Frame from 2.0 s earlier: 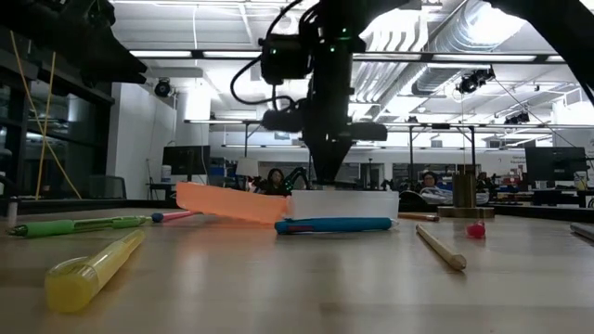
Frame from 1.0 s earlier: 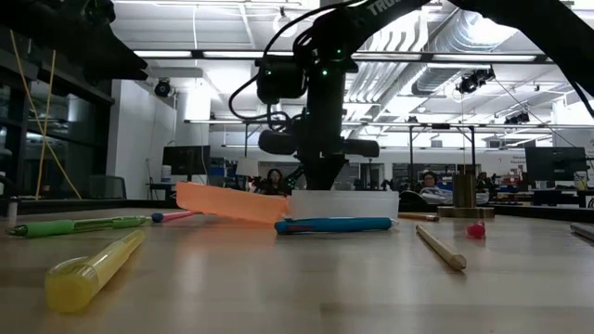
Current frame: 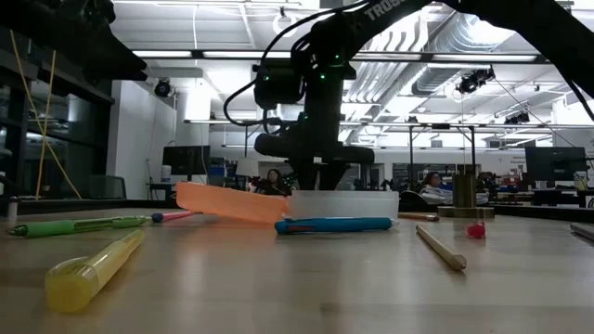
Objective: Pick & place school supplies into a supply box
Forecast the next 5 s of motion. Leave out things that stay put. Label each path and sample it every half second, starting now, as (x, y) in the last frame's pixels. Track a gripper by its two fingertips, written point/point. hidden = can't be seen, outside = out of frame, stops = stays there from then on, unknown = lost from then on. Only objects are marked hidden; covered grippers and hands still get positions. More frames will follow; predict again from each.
orange pencil: (418, 217) (418, 217) (418, 217) (418, 217) (418, 217) (418, 217) (419, 217) (420, 216) (418, 209) (411, 191) (389, 129)
robot's right gripper: (309, 207)/(319, 207) (321, 184)/(330, 185) (366, 153)/(370, 152) (387, 152)/(391, 151) (384, 165)/(391, 163) (404, 206)/(412, 202) (396, 222)/(404, 219) (399, 225)/(405, 223) (405, 224)/(406, 224) (412, 198)/(412, 198) (393, 138)/(394, 138)

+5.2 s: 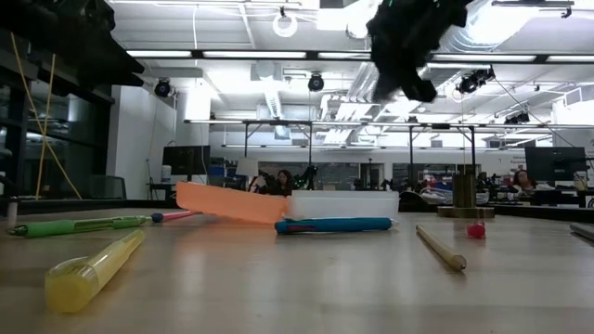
orange pencil: (379, 100) hidden hidden hidden hidden hidden (303, 92) (319, 126) (334, 160) (340, 178) (339, 184)
robot's right gripper: (370, 96)/(370, 96) outside outside outside outside (290, 9)/(290, 10) (303, 116)/(303, 116) (317, 162)/(317, 162) (337, 176)/(337, 176) (337, 176)/(337, 176) (338, 193)/(338, 193)

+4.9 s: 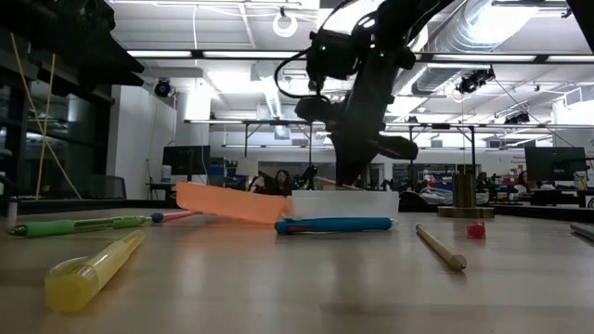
robot's left gripper: (144, 86)/(144, 72) (144, 85)/(143, 70) (144, 85)/(144, 70) (144, 85)/(144, 70) (144, 85)/(144, 70) (144, 85)/(144, 70) (144, 86)/(144, 71) (149, 108)/(152, 93) (165, 130)/(172, 118) (172, 145)/(180, 135) (172, 149)/(181, 141)
robot's right gripper: (338, 188)/(338, 188) (339, 208)/(340, 208) (337, 211)/(339, 211) (333, 208)/(342, 212) (332, 202)/(342, 207) (332, 174)/(339, 179) (335, 116)/(340, 121) (370, 81)/(375, 83) (393, 63)/(399, 65) (409, 69)/(414, 72) (441, 77)/(445, 82)

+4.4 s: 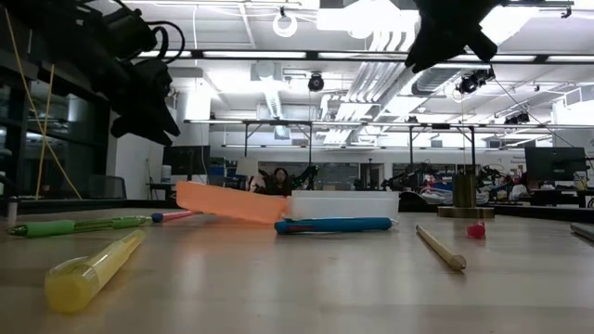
robot's left gripper: (171, 145)/(179, 134) (171, 148)/(180, 139) (177, 166)/(186, 161) (197, 179)/(203, 175) (193, 197)/(195, 195) (204, 198)/(206, 197) (205, 198)/(207, 197) (201, 214)/(204, 213) (202, 214)/(206, 215) (199, 217)/(202, 220) (196, 215)/(200, 219)
robot's right gripper: (405, 67)/(410, 71) (434, 76)/(438, 81) (456, 75)/(459, 81) (466, 86)/(468, 92) (467, 80)/(469, 87) (467, 78)/(469, 84) stops

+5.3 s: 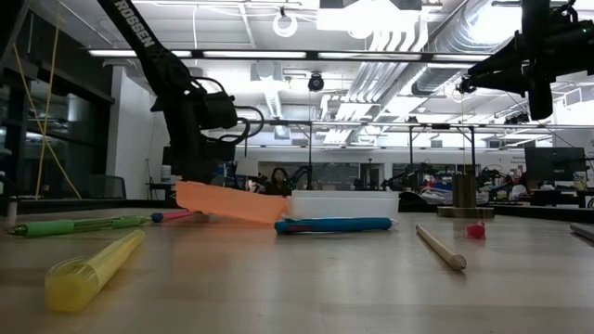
dark pencil: (213, 212) (213, 212) (213, 175) (212, 132) (214, 90) (244, 55) (274, 21) (303, 22) (317, 54) (318, 76) (331, 108)
robot's left gripper: (198, 217)/(200, 219) (198, 216)/(199, 217) (184, 199)/(184, 199) (177, 163)/(177, 163) (198, 91)/(199, 90) (224, 33)/(224, 32) outside (307, 20)/(307, 19) (322, 52)/(322, 51) (311, 69)/(311, 68) (342, 100)/(343, 99)

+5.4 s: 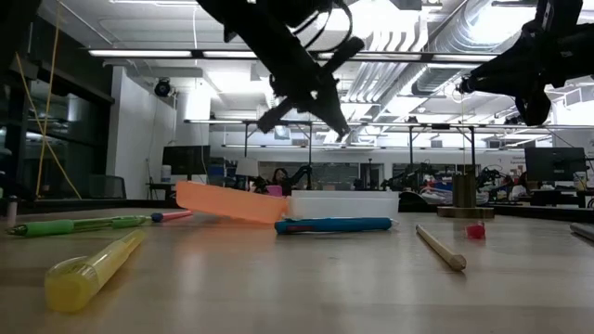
dark pencil: (342, 136) (327, 165) (330, 185) (330, 186) (329, 186) hidden hidden hidden hidden hidden hidden
robot's left gripper: (346, 130)/(347, 130) (325, 162)/(326, 161) (331, 183)/(332, 182) (330, 184)/(331, 183) (329, 184)/(330, 183) (329, 192)/(330, 192) (331, 204)/(333, 202) (326, 206)/(343, 196) (343, 166)/(364, 150) (259, 107)/(281, 99) (171, 82)/(193, 84)

